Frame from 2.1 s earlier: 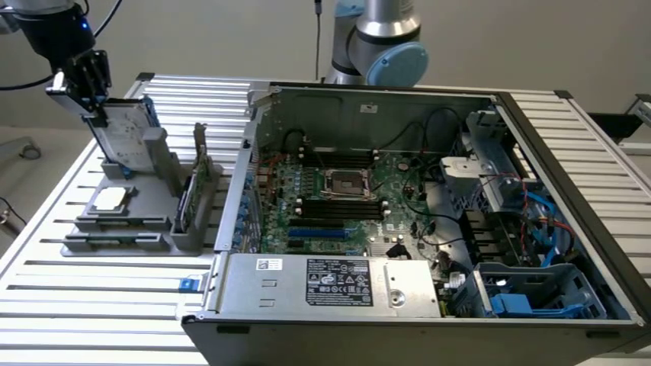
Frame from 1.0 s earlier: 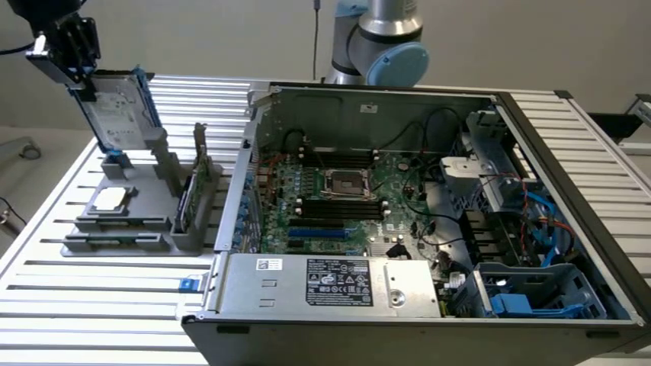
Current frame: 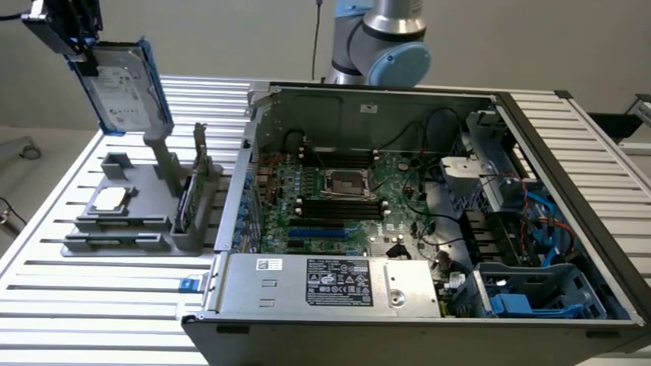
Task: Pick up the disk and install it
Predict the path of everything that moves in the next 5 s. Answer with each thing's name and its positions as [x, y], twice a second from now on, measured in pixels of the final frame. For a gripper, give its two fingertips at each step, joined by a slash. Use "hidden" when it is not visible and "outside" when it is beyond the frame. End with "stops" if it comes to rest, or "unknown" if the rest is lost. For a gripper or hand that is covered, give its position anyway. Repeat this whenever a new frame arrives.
hard disk in blue caddy: [120, 88] [129, 76] [138, 63] [148, 51] [160, 43] [174, 37] [189, 33] [205, 33] [214, 36] [226, 41] [243, 43]
gripper: [101, 71]/[95, 79] [109, 58]/[103, 65] [117, 44]/[112, 51] [126, 29]/[120, 37] [137, 17]/[131, 25] [150, 9]/[145, 16] [165, 3]/[160, 10] [181, 5]/[177, 12] [191, 9]/[187, 16] [201, 13]/[197, 21] [219, 15]/[217, 23]

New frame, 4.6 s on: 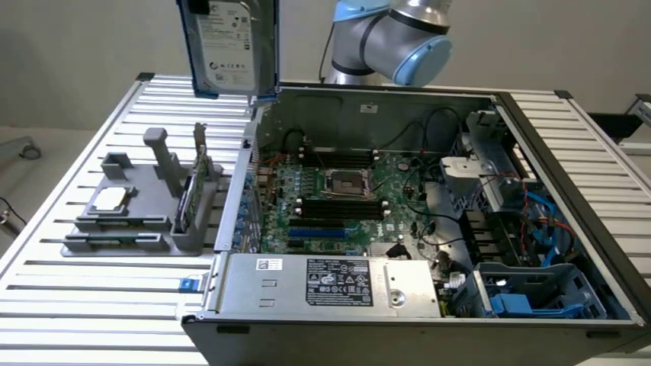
hard disk in blue caddy: [230, 43] [247, 43] [265, 45] [285, 47] [304, 49] [325, 51] [348, 54] [368, 56] [387, 59] [403, 62] [420, 69]
gripper: [204, 14]/[201, 21] [223, 15]/[221, 23] [242, 17]/[240, 26] [261, 20]/[260, 28] [281, 23]/[281, 31] [300, 25]/[301, 34] [321, 28]/[322, 37] [341, 31]/[343, 40] [362, 35]/[365, 45] [382, 41]/[386, 51] [395, 49]/[400, 59]

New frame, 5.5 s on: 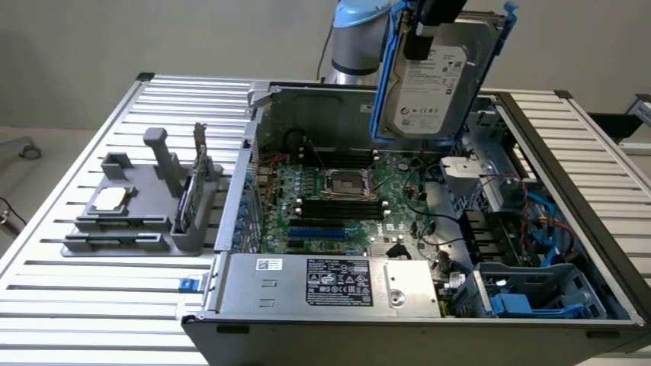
hard disk in blue caddy: [437, 76] [451, 83] [465, 89] [480, 97] [497, 104] [513, 111] [530, 120] [546, 130] [560, 142] [572, 154] [580, 165]
gripper: [407, 56]/[412, 67] [419, 64]/[425, 75] [433, 71]/[440, 82] [448, 78]/[455, 90] [463, 85]/[472, 98] [479, 92]/[488, 106] [495, 100]/[506, 114] [512, 109]/[524, 124] [528, 119]/[542, 136] [544, 131]/[558, 148] [555, 142]/[571, 161]

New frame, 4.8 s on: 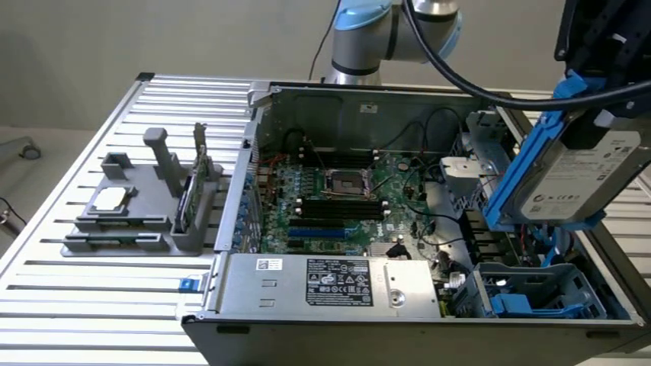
hard disk in blue caddy: [579, 161] [581, 170] [583, 180] [586, 190] [588, 199] [585, 209] [580, 217] [575, 223] [571, 226] [574, 228] [569, 232]
gripper: [551, 137]/[566, 156] [561, 149]/[577, 169] [569, 161]/[587, 182] [576, 173]/[594, 196] [573, 178]/[591, 201] [566, 186]/[583, 208] [560, 193]/[576, 215] [557, 200]/[573, 222] [553, 202]/[568, 224] [555, 204]/[570, 225] [553, 208]/[568, 229]

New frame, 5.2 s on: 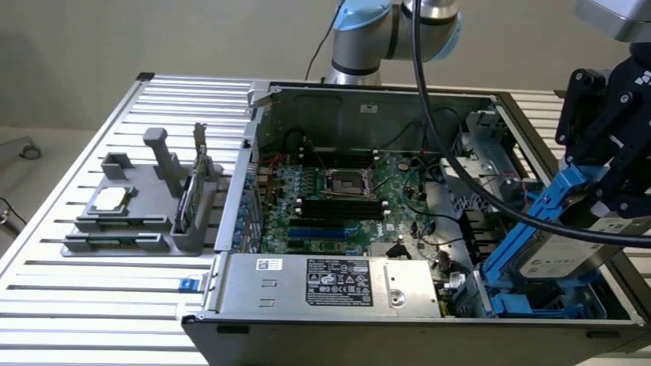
hard disk in blue caddy: [568, 234] [567, 235] [567, 236] [567, 239] [566, 242] [565, 244] [563, 247] [561, 249] [560, 251] [554, 257] [543, 268]
gripper: [552, 209]/[566, 231] [549, 211]/[563, 232] [551, 211]/[564, 232] [551, 214]/[565, 236] [551, 216]/[565, 238] [552, 219]/[565, 241] [551, 223]/[564, 245] [545, 225]/[558, 247] [543, 226]/[555, 248] stops

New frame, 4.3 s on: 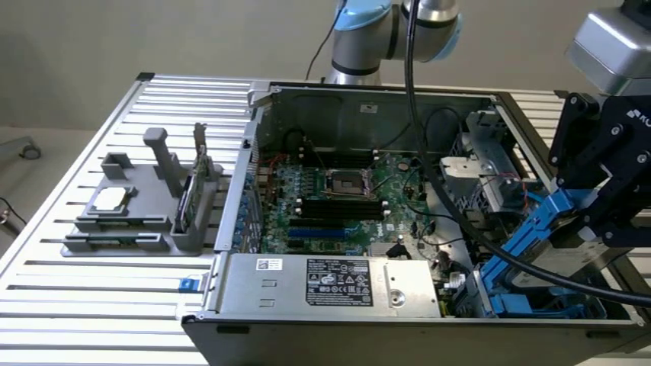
hard disk in blue caddy: [558, 252] [547, 263] [536, 275] [525, 286] [519, 293] stops
gripper: [542, 226]/[554, 249] [541, 228]/[553, 250] [539, 225]/[556, 256] [539, 227]/[555, 257] [541, 229]/[558, 260] [549, 233]/[566, 265] [556, 242]/[569, 265] [559, 258]/[559, 259] [554, 263]/[554, 264] [550, 267]/[550, 267] [546, 269]/[546, 270]

